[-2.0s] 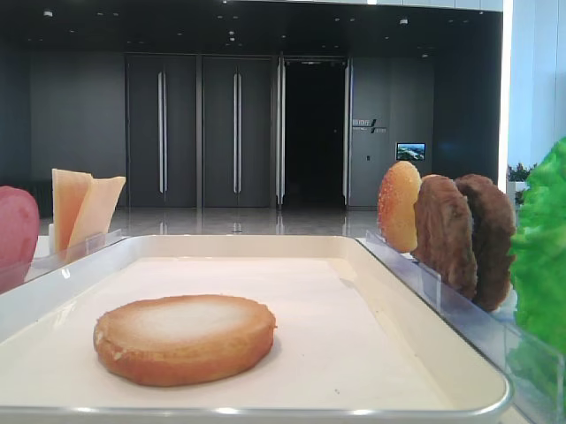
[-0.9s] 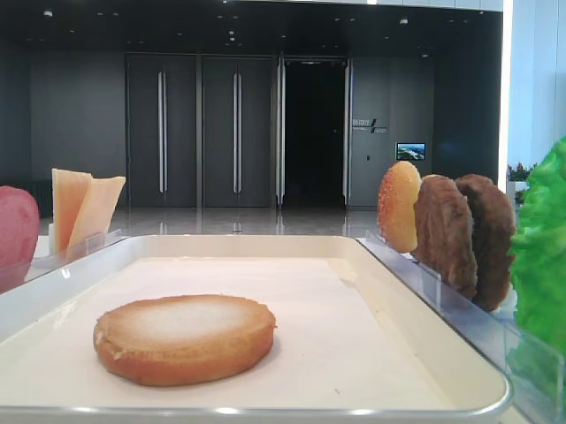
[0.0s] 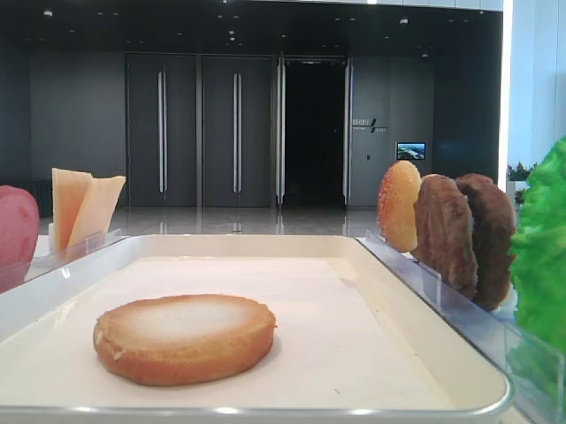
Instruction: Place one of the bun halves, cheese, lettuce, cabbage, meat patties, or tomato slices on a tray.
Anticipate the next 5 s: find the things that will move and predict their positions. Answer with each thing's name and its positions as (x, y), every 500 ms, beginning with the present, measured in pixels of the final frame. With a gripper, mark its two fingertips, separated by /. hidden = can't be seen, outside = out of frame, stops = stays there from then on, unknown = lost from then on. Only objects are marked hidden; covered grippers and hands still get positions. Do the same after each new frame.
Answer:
green lettuce leaf: (555, 258) (555, 258) (555, 258) (555, 258) (558, 250) (561, 240) (494, 201) (388, 146) (290, 95) hidden (99, 66)

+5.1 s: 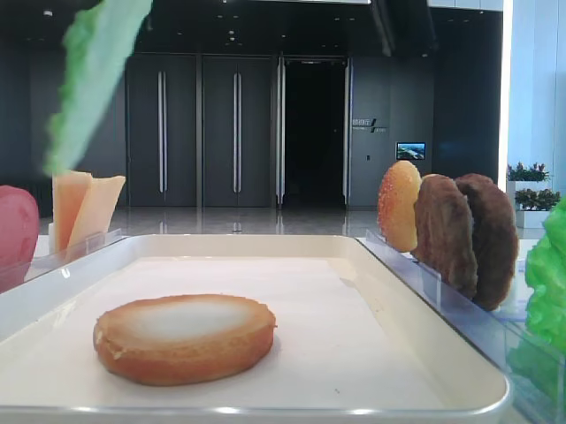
green lettuce leaf: (99, 66) (63, 151) (95, 216) (130, 234) (144, 240) (154, 261) (168, 274) (186, 298) (193, 313) stops
robot's right gripper: outside (105, 79)/(110, 88) (142, 135)/(147, 141) (166, 158)/(171, 164) (182, 171)/(187, 176) (195, 188)/(200, 193) (190, 184)/(222, 211) (220, 201)/(274, 230) (223, 35)/(277, 68) outside/(321, 8) outside/(320, 8)

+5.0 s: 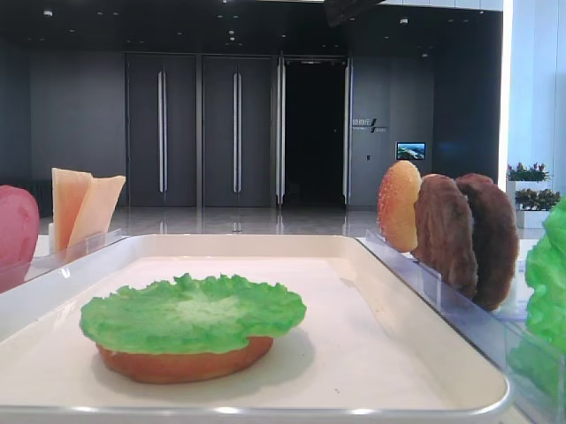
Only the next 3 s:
robot's right gripper: outside/(320, 8) (354, 26)/(392, 48) outside outside outside outside outside

